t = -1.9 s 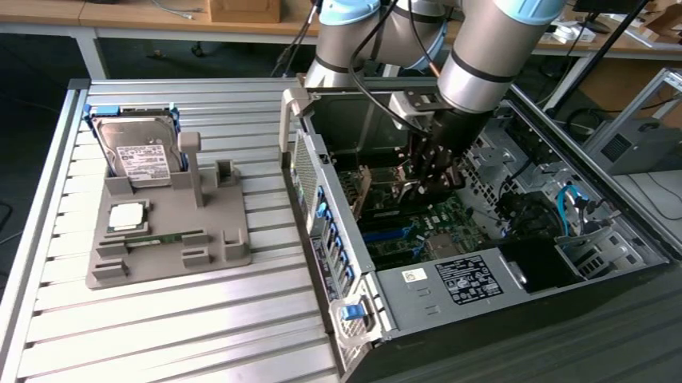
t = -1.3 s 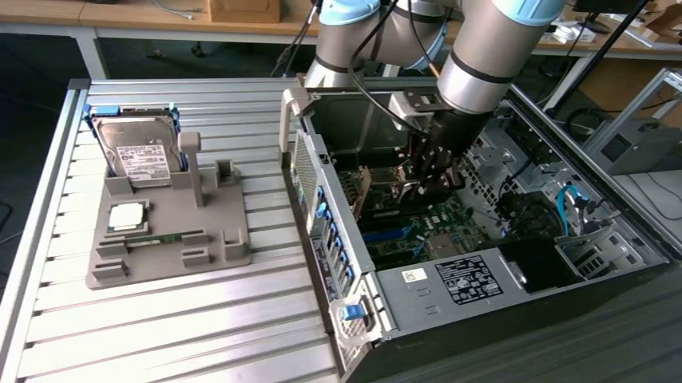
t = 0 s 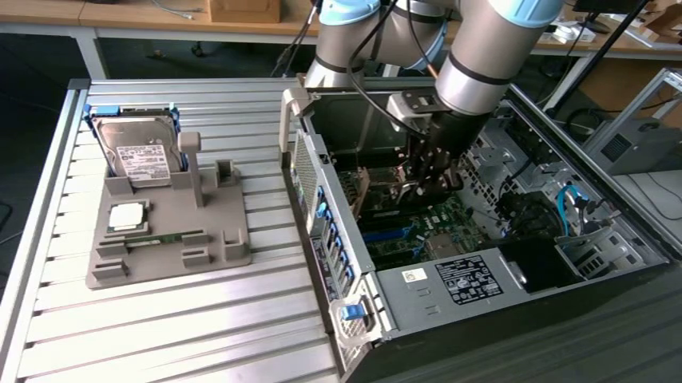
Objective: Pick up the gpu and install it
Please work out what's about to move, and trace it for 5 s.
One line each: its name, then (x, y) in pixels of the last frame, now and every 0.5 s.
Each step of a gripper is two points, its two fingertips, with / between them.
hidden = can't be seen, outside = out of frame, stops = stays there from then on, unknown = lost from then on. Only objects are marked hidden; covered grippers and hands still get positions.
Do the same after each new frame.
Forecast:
black graphics card: (415, 198) (413, 199) (412, 199) (411, 200) (410, 201) (409, 202) (408, 202) (406, 203) (405, 206) (405, 209) (404, 213)
gripper: (410, 189)/(414, 198) (409, 189)/(413, 198) (408, 190)/(412, 199) (408, 190)/(412, 199) (406, 191)/(411, 200) (405, 192)/(409, 201) (404, 193)/(408, 202) (402, 193)/(406, 202) (401, 199)/(405, 208) (400, 202)/(404, 211) (399, 205)/(404, 214)

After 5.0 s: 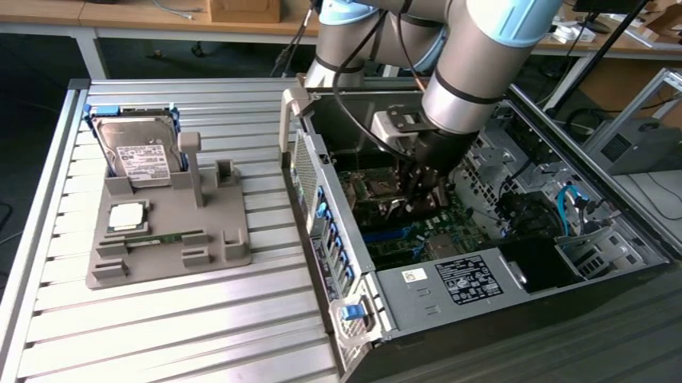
black graphics card: (404, 213) (400, 216) (397, 217) (397, 218) (396, 220) stops
gripper: (399, 205)/(404, 214) (393, 207)/(397, 217) (391, 210)/(396, 219) (391, 211)/(395, 221) (391, 211)/(395, 221) (391, 212)/(395, 222) (390, 214)/(395, 223) stops

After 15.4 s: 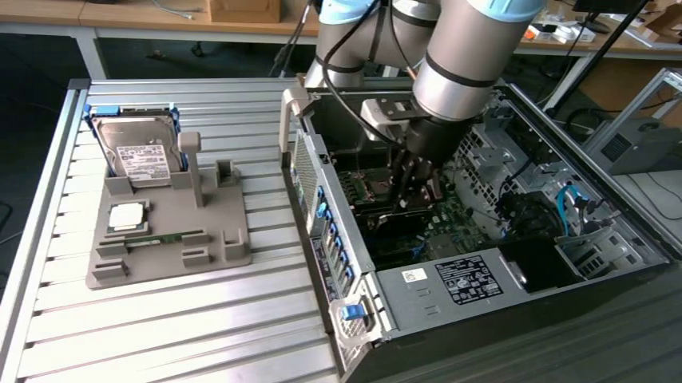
gripper: (392, 197)/(399, 211) (395, 202)/(396, 202) (402, 201)/(402, 201) (422, 198)/(422, 199) (422, 198)/(423, 199) (422, 198)/(423, 199) (408, 201)/(409, 201) (393, 205)/(394, 205) (384, 207)/(385, 207) (379, 209)/(379, 209) (376, 211)/(376, 211)

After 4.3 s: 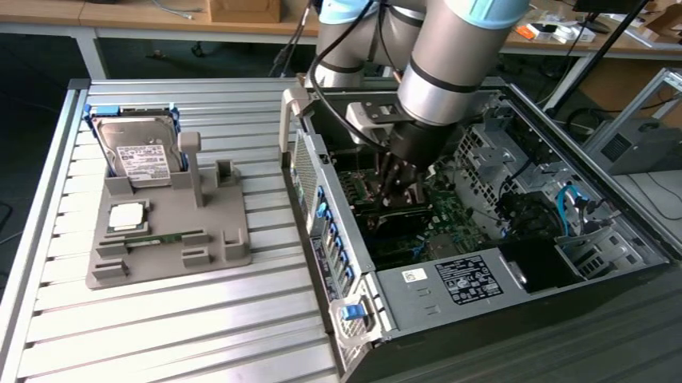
gripper: (381, 208)/(381, 209) (377, 210)/(377, 210) (374, 212)/(374, 212) (373, 213)/(373, 213) (372, 213)/(372, 214) (371, 214)/(371, 215) (371, 216)/(371, 216) (370, 217)/(370, 217) (371, 215)/(371, 216) (380, 206)/(380, 206) (394, 204)/(394, 205)

